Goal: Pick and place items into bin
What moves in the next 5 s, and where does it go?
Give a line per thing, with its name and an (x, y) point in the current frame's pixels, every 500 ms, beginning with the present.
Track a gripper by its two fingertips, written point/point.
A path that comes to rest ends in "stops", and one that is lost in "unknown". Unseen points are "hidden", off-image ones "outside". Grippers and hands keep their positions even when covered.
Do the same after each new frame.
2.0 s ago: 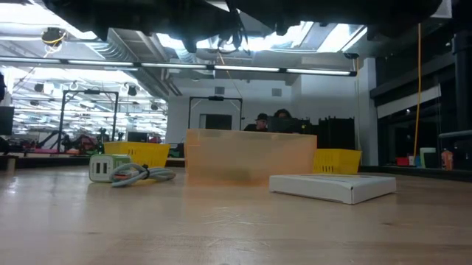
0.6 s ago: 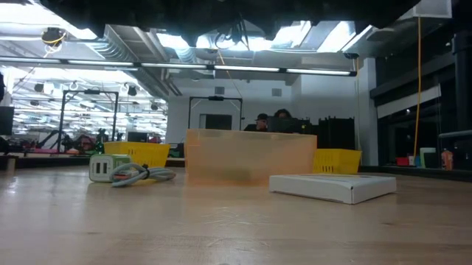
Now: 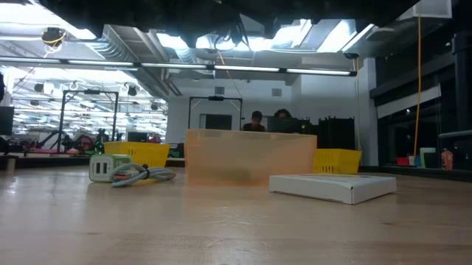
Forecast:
black coiled cable: (231, 30) (227, 30) (230, 11) (237, 3) (265, 29) (290, 62) (315, 93) (330, 112) (330, 129) (330, 141) (330, 153)
robot's left gripper: (236, 18)/(235, 14) (226, 18)/(223, 9) (200, 16)/(196, 11) (192, 13)/(192, 13) (183, 7)/(183, 7) (177, 8)/(177, 8) (177, 8)/(177, 8) (176, 11)/(176, 11) stops
robot's right gripper: outside outside outside outside outside (286, 61)/(286, 61) (303, 85)/(303, 85) (325, 108)/(325, 108) (327, 118)/(327, 118) (332, 127)/(332, 127) (328, 132)/(328, 132)

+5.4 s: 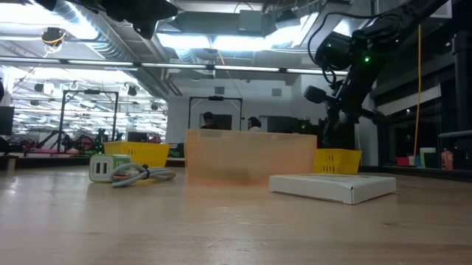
robot's left gripper: (176, 12)/(176, 11) (176, 11)/(176, 11) (176, 11)/(176, 11) (191, 4)/(191, 3) (218, 50)/(218, 50) (215, 52)/(215, 52) (209, 45)/(209, 45) (204, 42)/(204, 42) (204, 41)/(204, 41) (204, 42)/(204, 42) (217, 70)/(217, 70)
robot's right gripper: (327, 137)/(328, 138) (322, 137)/(331, 140) (316, 120)/(320, 122) (298, 87)/(298, 87) (294, 74)/(294, 74) (309, 80)/(309, 80) (308, 130)/(308, 130) (306, 177)/(306, 177) (313, 175)/(313, 175) (327, 147)/(327, 147) (381, 162)/(381, 162)

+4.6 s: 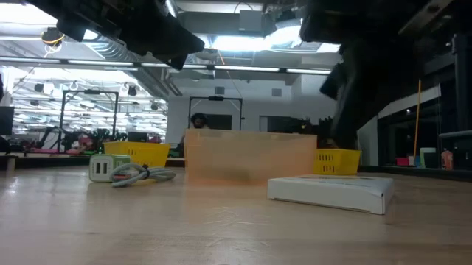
flat white box: (332, 193) (332, 193) (331, 193) (331, 193) (330, 193) (323, 195) (314, 196) (313, 197) (313, 197) (315, 197) (317, 197)
robot's left gripper: (202, 45)/(202, 45) (219, 83)/(219, 83) (230, 92)/(230, 88) (220, 83)/(215, 74) (214, 74)/(210, 70) (207, 72)/(203, 69) (233, 52)/(229, 48) (267, 117)/(267, 117) (266, 121)/(266, 121) (273, 171)/(273, 171) (277, 163)/(277, 163)
robot's right gripper: (339, 143)/(339, 143) (380, 161)/(380, 161) (377, 179)/(377, 179) (369, 176)/(369, 176) (358, 174)/(358, 174) (353, 183)/(353, 183) (345, 180)/(345, 180) (347, 154)/(347, 154) (375, 133)/(375, 133) (378, 129)/(378, 129) (377, 128)/(377, 128)

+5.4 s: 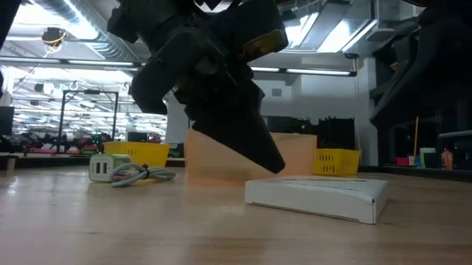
flat white box: (319, 197) (328, 198) (333, 199) (333, 199) (333, 199) (333, 198) (333, 198) (332, 197) stops
robot's left gripper: (280, 166)/(280, 166) (280, 191)/(280, 191) (278, 196)/(278, 196) (277, 196)/(277, 196) (277, 199)/(277, 199) (277, 199)/(277, 199) (276, 201)/(276, 201) stops
robot's right gripper: (377, 128)/(377, 128) (377, 128)/(377, 128) (377, 128)/(377, 128) (390, 128)/(390, 128) (406, 134)/(406, 134) (406, 134)/(406, 134) (415, 135)/(414, 136) (454, 166)/(425, 159) (437, 193)/(409, 180) (423, 184)/(397, 169) (397, 211)/(377, 190)

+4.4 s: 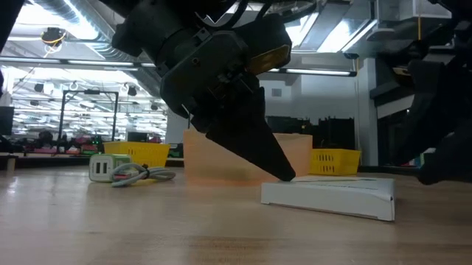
flat white box: (330, 196) (330, 196) (330, 197) (330, 186) (317, 174) (304, 162) (294, 152) (294, 152) (294, 152) (304, 157) (328, 171)
robot's left gripper: (274, 202)/(274, 202) (275, 202)/(275, 202) (275, 203)/(275, 203) (274, 203)/(274, 203) (274, 203)/(275, 203) (282, 198)/(282, 198) (286, 202)/(286, 202) (286, 202)/(286, 202) (284, 202)/(284, 202) (282, 198)/(282, 198) (284, 172)/(284, 172)
robot's right gripper: (423, 184)/(397, 169) (404, 214)/(382, 193) (386, 201)/(367, 180) (367, 175)/(351, 155) (356, 161)/(343, 142) (336, 125)/(328, 108) (324, 122)/(318, 105) (319, 109)/(315, 94) (324, 89)/(321, 79) (324, 89)/(321, 80) (326, 93)/(323, 82)

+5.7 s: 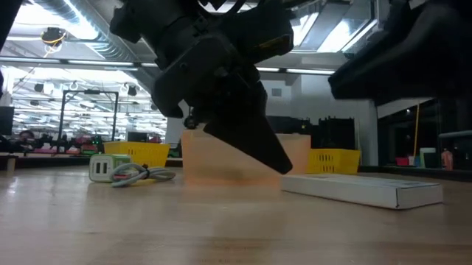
flat white box: (362, 190) (362, 190) (362, 190) (362, 190) (364, 190) (366, 189) (362, 188) (359, 190) (350, 175) (334, 150) (324, 149)
robot's left gripper: (287, 166)/(287, 166) (295, 154)/(295, 154) (293, 156)/(293, 156) (291, 161)/(291, 161) (301, 159)/(301, 159) (302, 182)/(302, 182) (297, 192)/(298, 192) (296, 195)/(296, 195) (300, 182)/(300, 182) (299, 196)/(299, 196) (299, 196)/(299, 196)
robot's right gripper: (334, 97)/(331, 87) (407, 122)/(396, 122) (458, 172)/(458, 172) (466, 212)/(466, 212) (466, 211)/(466, 211) (444, 202)/(444, 202) (427, 192)/(427, 192) (419, 188)/(419, 188) (426, 190)/(426, 190) (422, 121)/(422, 121) (410, 122)/(410, 122)

